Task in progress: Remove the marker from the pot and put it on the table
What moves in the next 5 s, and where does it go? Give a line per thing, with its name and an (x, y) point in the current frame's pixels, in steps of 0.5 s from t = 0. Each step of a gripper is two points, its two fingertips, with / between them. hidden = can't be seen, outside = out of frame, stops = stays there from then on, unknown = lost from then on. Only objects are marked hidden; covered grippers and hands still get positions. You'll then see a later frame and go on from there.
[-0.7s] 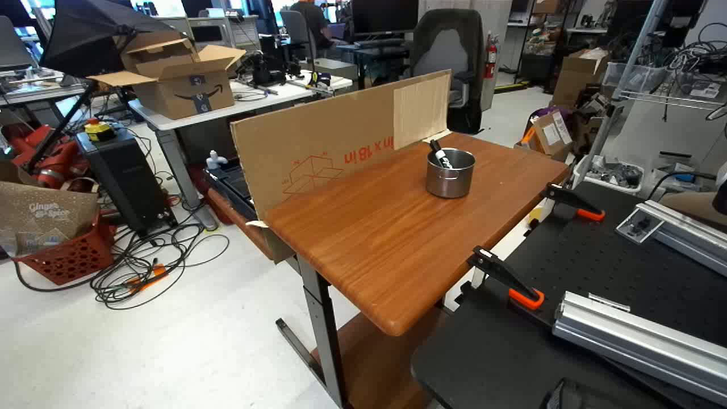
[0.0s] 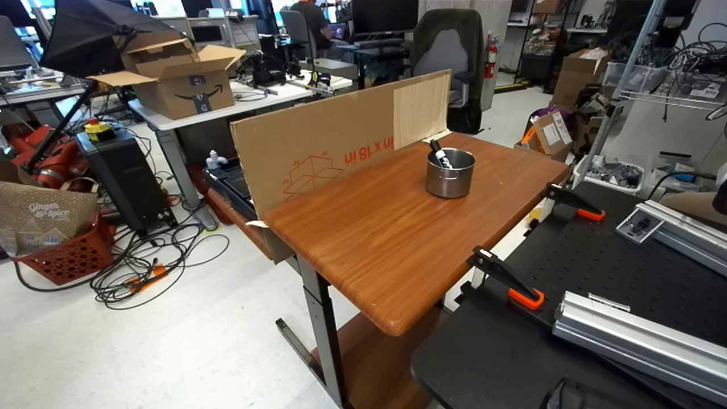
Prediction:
black and white Expo marker: (446, 165) (446, 165) (446, 165) (446, 165) (446, 165) (446, 165) (446, 165) (445, 164) (443, 136) (431, 113) (414, 164)
gripper: (678, 27)/(666, 44) (590, 49)/(573, 60) (518, 68)/(498, 79) (479, 100)/(457, 111) (455, 126)/(432, 138) (447, 140)/(423, 152) (437, 148)/(423, 155) (430, 149)/(425, 151) (428, 117)/(423, 119) (417, 87)/(411, 89) (394, 142)/(388, 146)

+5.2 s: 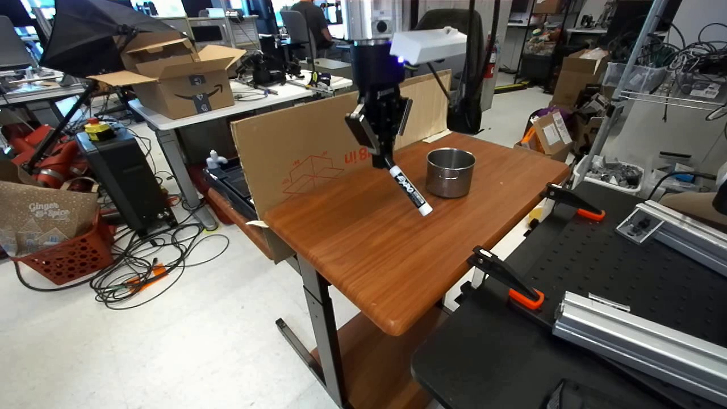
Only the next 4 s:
black and white Expo marker: (407, 186) (400, 198) (393, 209) (389, 213) stops
gripper: (387, 162)/(381, 166) (377, 185)/(371, 190) (370, 198)/(365, 202) (369, 199)/(359, 208) (374, 188)/(348, 209) (375, 187)/(347, 208) (372, 165)/(342, 185) (384, 127)/(352, 146) (390, 127)/(359, 146)

